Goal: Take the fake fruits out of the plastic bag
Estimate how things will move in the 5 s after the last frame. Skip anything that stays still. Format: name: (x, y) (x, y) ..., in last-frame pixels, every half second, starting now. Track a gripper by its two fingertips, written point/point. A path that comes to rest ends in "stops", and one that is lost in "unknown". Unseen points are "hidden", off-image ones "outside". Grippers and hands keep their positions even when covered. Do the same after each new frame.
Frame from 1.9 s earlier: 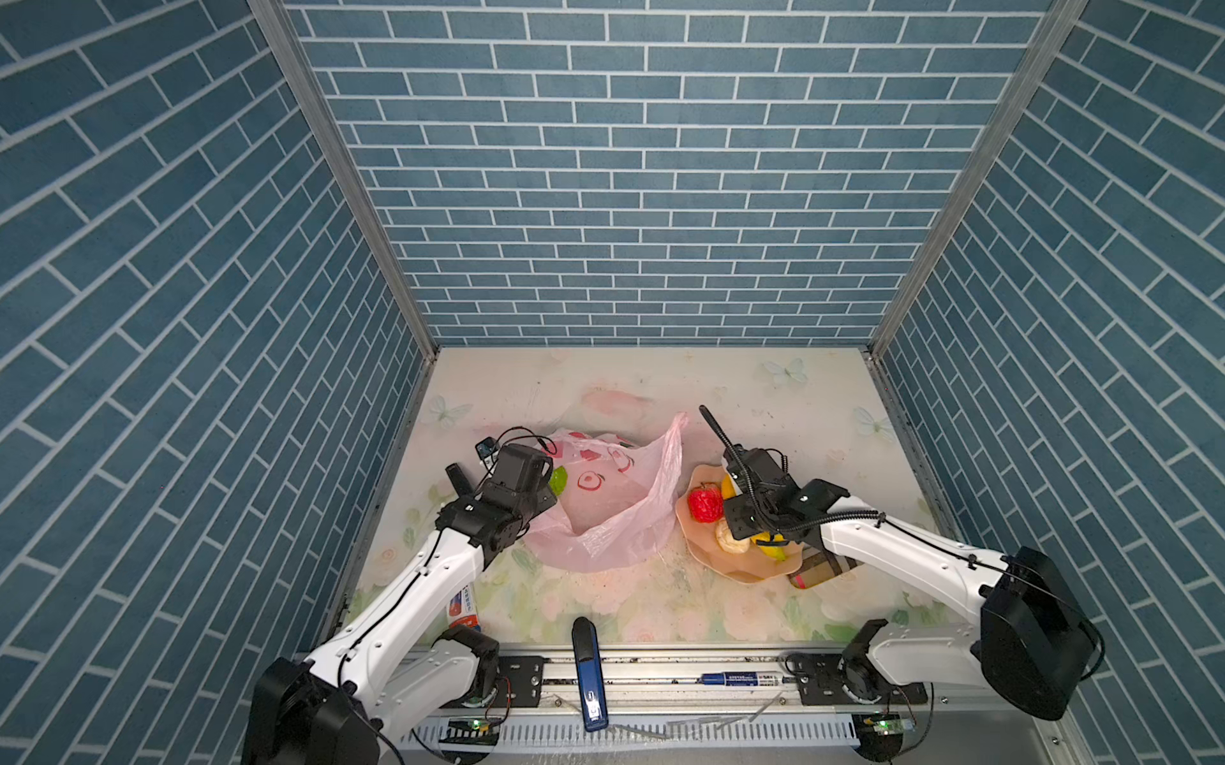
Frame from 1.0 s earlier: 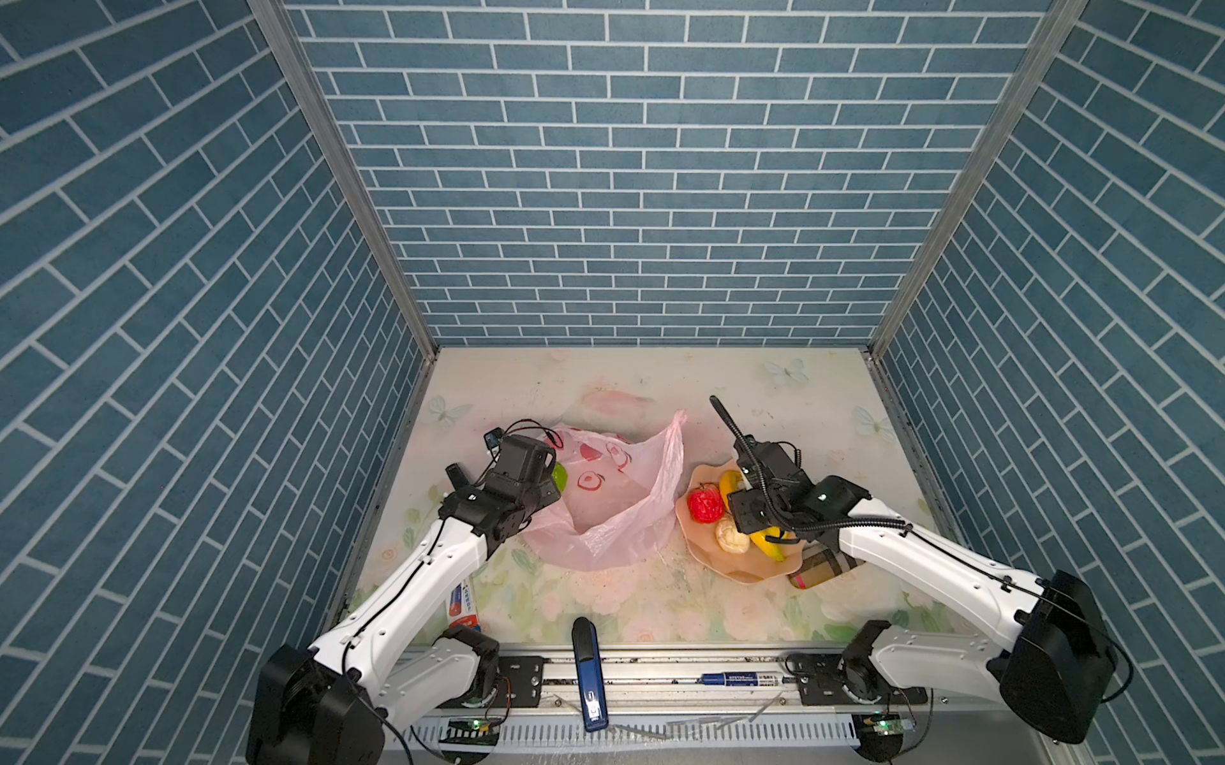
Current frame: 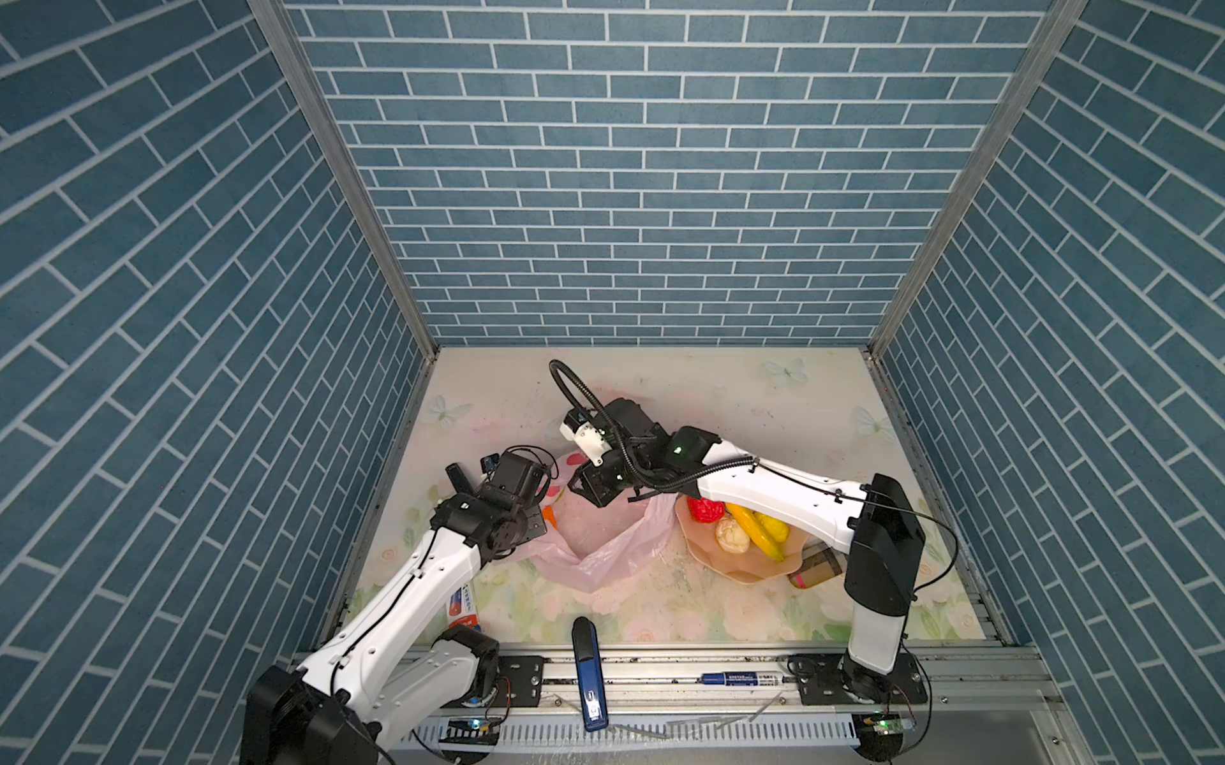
green fake fruit: hidden hidden (550, 481) (566, 474) (582, 472) hidden hidden (611, 486) hidden hidden hidden
fake orange: (544, 514) (545, 514) hidden hidden hidden (587, 489) stops
pink plastic bag: (599, 513) (598, 509) (596, 501) (599, 486) (601, 472) (600, 482) (599, 507) (600, 508) (602, 505) stops
robot's left gripper: (525, 520)/(526, 520) (526, 519)/(526, 519) (525, 475)/(525, 475) (534, 449)/(534, 449) (543, 428)/(544, 428) (544, 461)/(545, 461) (534, 523)/(534, 523) (539, 515)/(539, 515) (547, 513)/(547, 513) (552, 516)/(553, 516) (560, 515)/(560, 515)
robot's right gripper: (569, 488)/(580, 478) (580, 520)/(593, 508) (578, 504)/(594, 490) (587, 493)/(605, 483) (594, 482)/(614, 473) (600, 483)/(622, 474) (610, 508)/(631, 496) (598, 501)/(623, 490) (599, 489)/(630, 482) (603, 477)/(639, 473) (601, 460)/(637, 459)

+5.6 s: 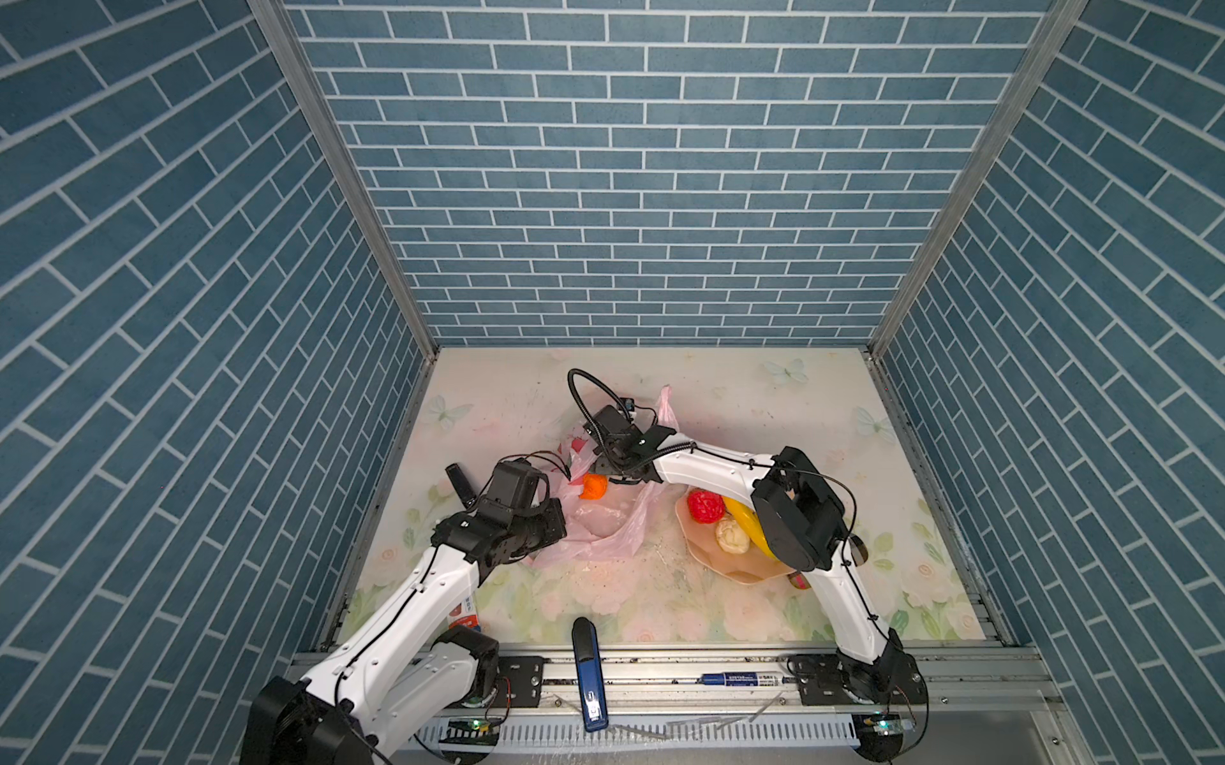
green fake fruit: hidden hidden hidden hidden hidden (597, 465) (603, 470) (679, 462) (754, 453) (773, 477) (781, 488)
robot's left gripper: (565, 518)/(565, 518) (565, 520)/(565, 520) (565, 520)/(565, 520) (564, 520)/(564, 519) (559, 507)/(559, 507) (551, 493)/(552, 493) stops
robot's right gripper: (595, 455)/(631, 458) (593, 452)/(627, 456) (596, 444)/(624, 449) (594, 444)/(619, 448) (594, 443)/(620, 445) (588, 461)/(615, 458) (594, 469)/(620, 462) (653, 443)/(681, 434) (748, 451)/(780, 449) (768, 477)/(800, 478) (777, 481)/(807, 485)

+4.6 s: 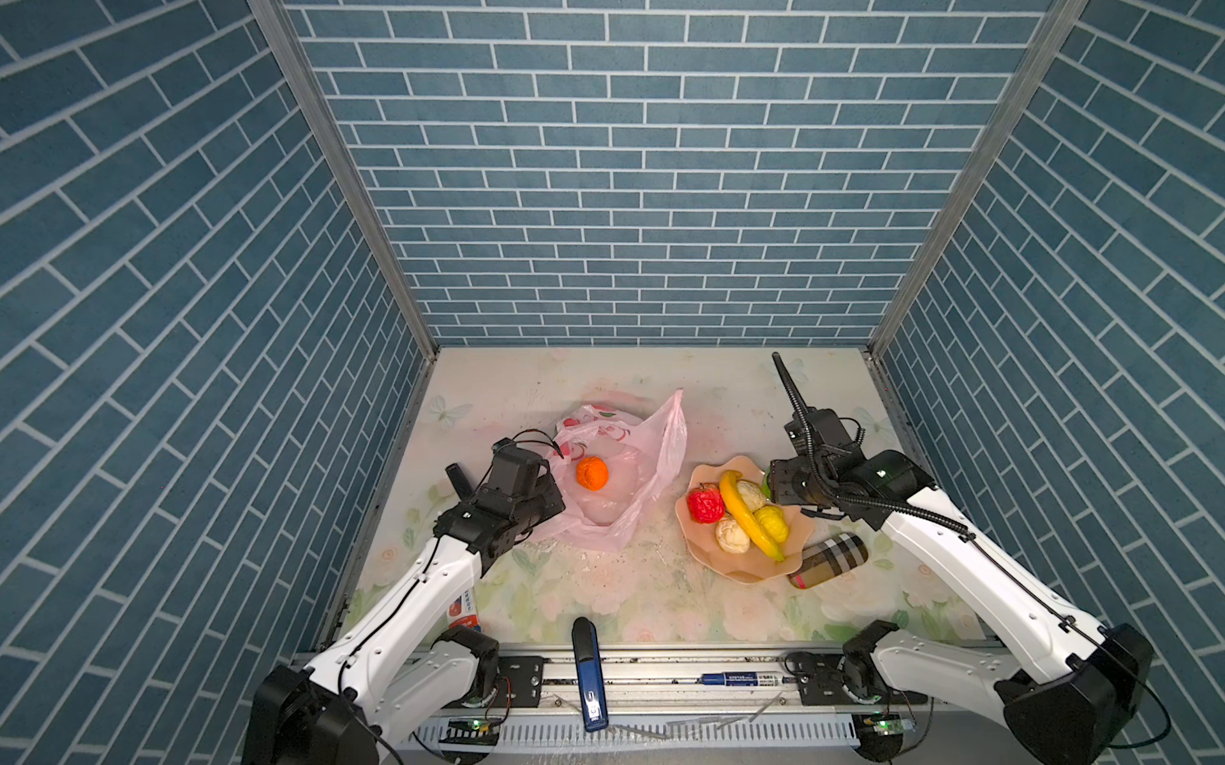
robot's right gripper: (771, 480)/(802, 481) (776, 480)/(806, 485) (771, 478)/(800, 484) (770, 484)/(798, 489) (769, 484)/(799, 490) (768, 483)/(804, 490) (774, 481)/(810, 488) (760, 465)/(792, 469) (690, 445)/(720, 438) (595, 439)/(622, 424) (583, 465)/(608, 451)

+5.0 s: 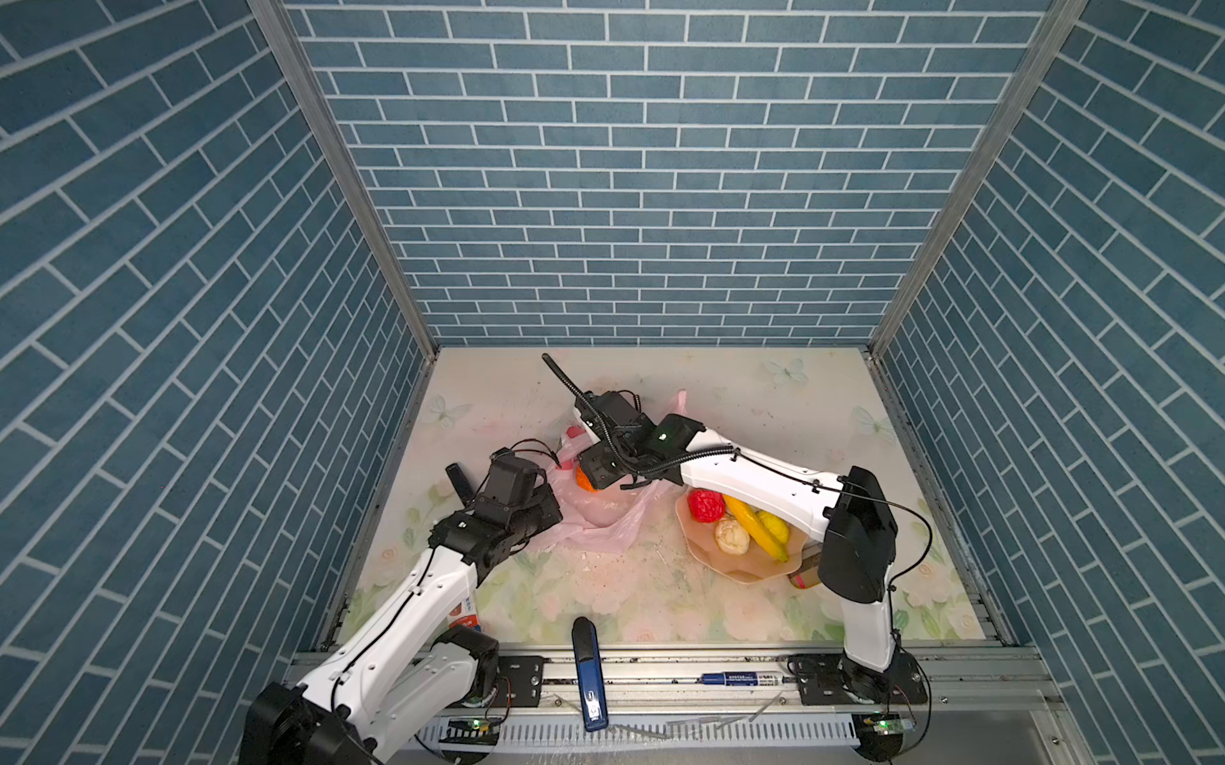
fake orange: (590, 474) (590, 476) (590, 476) (590, 474) (590, 476) (590, 476) (585, 469) (599, 463) (637, 457) (699, 451) (741, 456)
pink plastic bag: (609, 480) (609, 480) (608, 480) (605, 480) (603, 480) (603, 480) (604, 474) (611, 461) (616, 457) stops
robot's left gripper: (554, 500)/(554, 500) (553, 504)/(553, 504) (553, 505)/(553, 505) (552, 510)/(552, 510) (553, 513)/(553, 513) (555, 511)/(555, 511) (553, 492)/(553, 492) (557, 471)/(557, 471) (559, 466)/(559, 466) stops
robot's right gripper: (583, 466)/(607, 452) (589, 471)/(614, 458) (585, 476)/(612, 465) (579, 475)/(606, 467) (573, 473)/(597, 467) (575, 474)/(593, 470) (574, 467)/(592, 462) (588, 460)/(607, 453) (626, 453)/(646, 444) (688, 445)/(710, 438) (734, 452)/(756, 448)

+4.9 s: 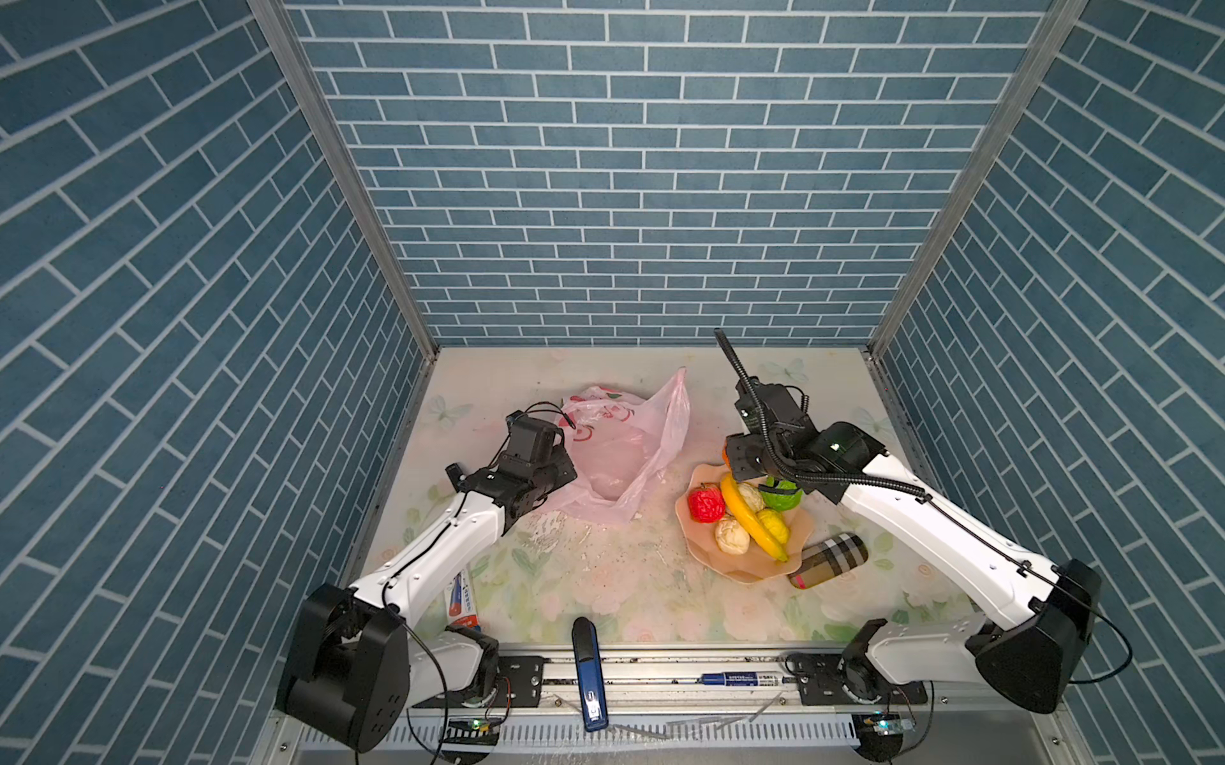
robot's right gripper: (729, 450)/(751, 445) (740, 453)/(761, 450) (738, 455)/(758, 454) (736, 458)/(756, 457) (735, 462)/(754, 461) (733, 462)/(756, 461) (734, 463)/(759, 461) (737, 472)/(762, 467) (739, 476)/(765, 469) (739, 474)/(766, 467) (734, 464)/(760, 457)

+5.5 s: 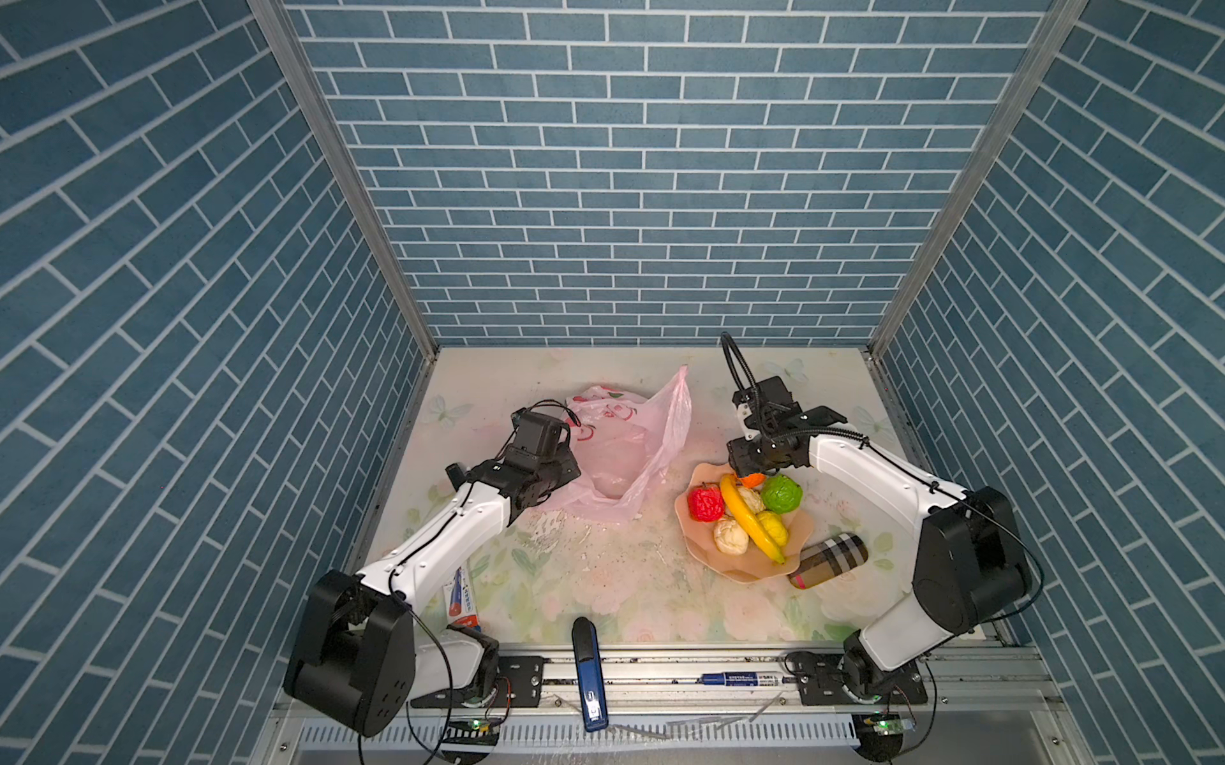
pink plastic bag: (620, 451) (621, 450) (629, 441) (645, 417) (664, 392) (661, 389) stops
robot's left gripper: (566, 460)/(566, 460) (567, 457)/(567, 457) (573, 445)/(573, 445) (591, 413)/(591, 413) (611, 378)/(611, 378) (608, 372)/(624, 363) (578, 378)/(608, 364) (502, 420)/(548, 399) (429, 481)/(479, 450) (428, 485)/(477, 463) (450, 458)/(498, 447)
robot's right gripper: (731, 463)/(757, 456) (733, 459)/(761, 451) (737, 453)/(766, 446) (744, 446)/(774, 439) (752, 437)/(784, 431) (758, 438)/(791, 434) (753, 434)/(785, 432) (745, 426)/(794, 424) (767, 430)/(818, 431) (797, 438)/(850, 443) (830, 442)/(883, 456)

